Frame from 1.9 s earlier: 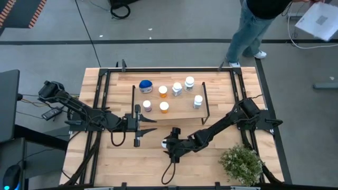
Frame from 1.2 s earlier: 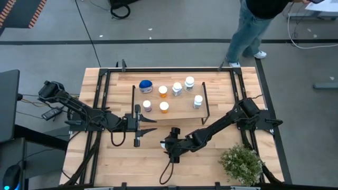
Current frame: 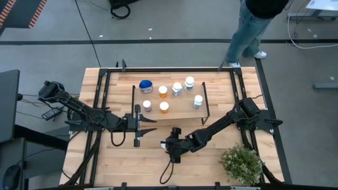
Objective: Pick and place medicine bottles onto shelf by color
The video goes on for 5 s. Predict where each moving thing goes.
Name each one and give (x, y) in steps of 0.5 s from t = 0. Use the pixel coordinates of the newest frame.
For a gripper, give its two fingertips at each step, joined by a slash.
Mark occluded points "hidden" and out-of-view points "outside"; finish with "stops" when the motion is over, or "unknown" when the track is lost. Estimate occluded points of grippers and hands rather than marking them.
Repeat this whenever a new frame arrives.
orange pill bottle with white cap: (165, 145) (165, 145) (165, 144) (168, 140) (178, 123) (181, 110) (181, 106) (180, 110) (179, 113) (179, 113) (178, 110)
robot's right gripper: (166, 152)/(167, 139) (164, 151)/(165, 139) (165, 148)/(165, 140) (164, 147)/(166, 139) (176, 130)/(179, 121) (179, 112)/(182, 104) (179, 109)/(183, 102) (178, 116)/(182, 106) (185, 114)/(190, 103) (179, 130)/(182, 119) (175, 126)/(178, 115)

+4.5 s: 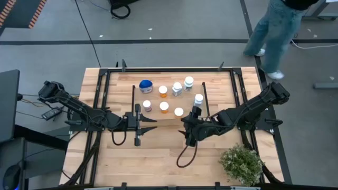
robot's left gripper: (157, 122)/(157, 127) (157, 122)/(157, 127) (157, 122)/(157, 127) (135, 115)/(135, 115) (121, 109)/(121, 109) (124, 109)/(124, 109) (128, 112)/(128, 112) stops
robot's right gripper: (179, 130)/(182, 119) (175, 126)/(178, 115) (172, 128)/(174, 117) (199, 108)/(201, 99) (214, 106)/(214, 103) (217, 109)/(217, 107) (214, 112)/(214, 110) (211, 115)/(211, 114) (211, 113)/(211, 111) (216, 106)/(216, 105) (236, 94)/(236, 92)

